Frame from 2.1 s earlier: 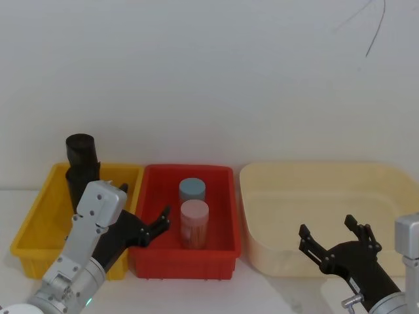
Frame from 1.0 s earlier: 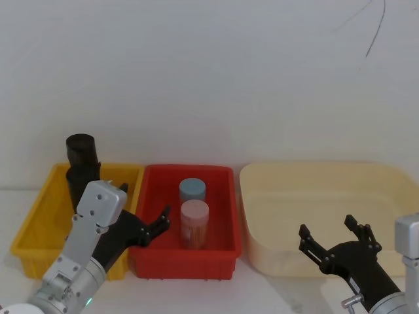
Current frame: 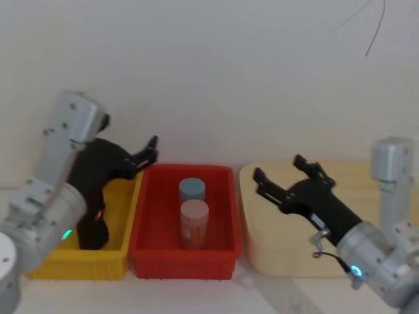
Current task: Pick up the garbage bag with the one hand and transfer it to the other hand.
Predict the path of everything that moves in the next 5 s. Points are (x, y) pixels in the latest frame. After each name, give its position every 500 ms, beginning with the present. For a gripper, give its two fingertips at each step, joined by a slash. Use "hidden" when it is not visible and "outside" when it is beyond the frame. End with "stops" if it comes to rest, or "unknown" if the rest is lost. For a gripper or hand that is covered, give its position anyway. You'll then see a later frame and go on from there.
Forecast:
left gripper: (106, 117)/(155, 139) (16, 141)/(73, 159) (0, 170)/(49, 185) (10, 184)/(56, 201) (24, 183)/(66, 203) (45, 181)/(81, 209) (53, 181)/(88, 207) (67, 172)/(101, 194) (73, 169)/(108, 188) stops
right gripper: (257, 171)/(299, 158) (192, 172)/(230, 154) (186, 186)/(224, 167) (194, 196)/(231, 178) (192, 203)/(228, 184) (188, 205)/(223, 186) (181, 208)/(216, 188) (178, 210)/(212, 190) (176, 210)/(209, 190) (172, 210)/(205, 189) (172, 213)/(204, 191)

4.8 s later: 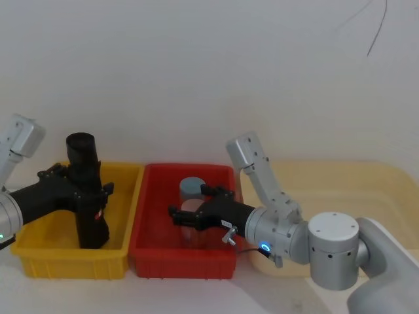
black garbage bag roll: (88, 207) (88, 207) (88, 207) (88, 207) (89, 207) (89, 207) (89, 206) (92, 197) (106, 154) (143, 113) (202, 105)
pink-lidded toothpick jar: (194, 224) (194, 224) (194, 224) (195, 224) (198, 222) (198, 222) (198, 221) (202, 209) (223, 163) (268, 132) (299, 169)
left gripper: (75, 167)/(111, 187) (75, 167)/(111, 187) (75, 167)/(111, 187) (75, 167)/(111, 187) (76, 168)/(110, 186) (79, 170)/(107, 184) (81, 171)/(105, 182) (84, 160)/(108, 172) (96, 118)/(121, 132) (132, 75)/(157, 92) (191, 65)/(214, 82)
right gripper: (171, 209)/(203, 188) (175, 218)/(206, 196) (179, 217)/(210, 196) (181, 216)/(209, 196) (184, 213)/(205, 198) (184, 213)/(205, 198) (184, 212)/(205, 197) (188, 200)/(209, 185) (210, 153)/(235, 140) (257, 118)/(285, 108) (295, 135)/(328, 128)

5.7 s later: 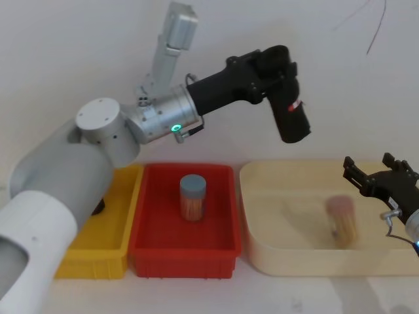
black garbage bag roll: (284, 94) (305, 99) (314, 102) (316, 102) (316, 102) (317, 103) (317, 103) (316, 102) (324, 100) (356, 96) (395, 118)
pink-lidded toothpick jar: (342, 220) (320, 212) (317, 215) (317, 215) (317, 215) (317, 215) (317, 215) (317, 215) (317, 215) (320, 214) (333, 214)
left gripper: (274, 52)/(295, 68) (295, 57)/(316, 72) (304, 59)/(325, 75) (306, 60)/(327, 76) (307, 60)/(327, 76) (308, 60)/(328, 77) (308, 60)/(328, 77) (307, 59)/(329, 78) (306, 57)/(331, 84) (311, 54)/(336, 85) (328, 54)/(353, 81)
right gripper: (348, 160)/(387, 156) (339, 161)/(384, 153) (323, 160)/(367, 143) (312, 157)/(355, 134) (305, 146)/(348, 123) (298, 136)/(340, 112) (301, 130)/(333, 113) (302, 127)/(330, 114) (310, 124)/(338, 112) (342, 118)/(369, 108) (378, 118)/(406, 109)

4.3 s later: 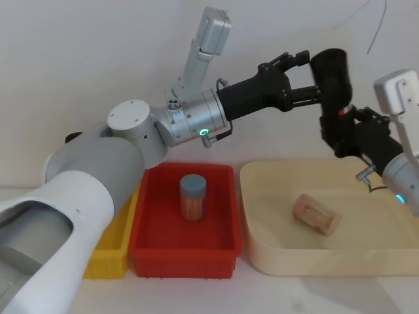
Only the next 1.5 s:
black garbage bag roll: (336, 97) (382, 103) (407, 148) (406, 203)
pink-lidded toothpick jar: (317, 215) (327, 213) (340, 216) (343, 216)
left gripper: (307, 56)/(331, 91) (319, 53)/(345, 80) (337, 54)/(363, 83) (341, 54)/(367, 83)
right gripper: (323, 120)/(350, 109) (367, 117)/(394, 108) (391, 120)/(418, 110) (394, 122)/(418, 108)

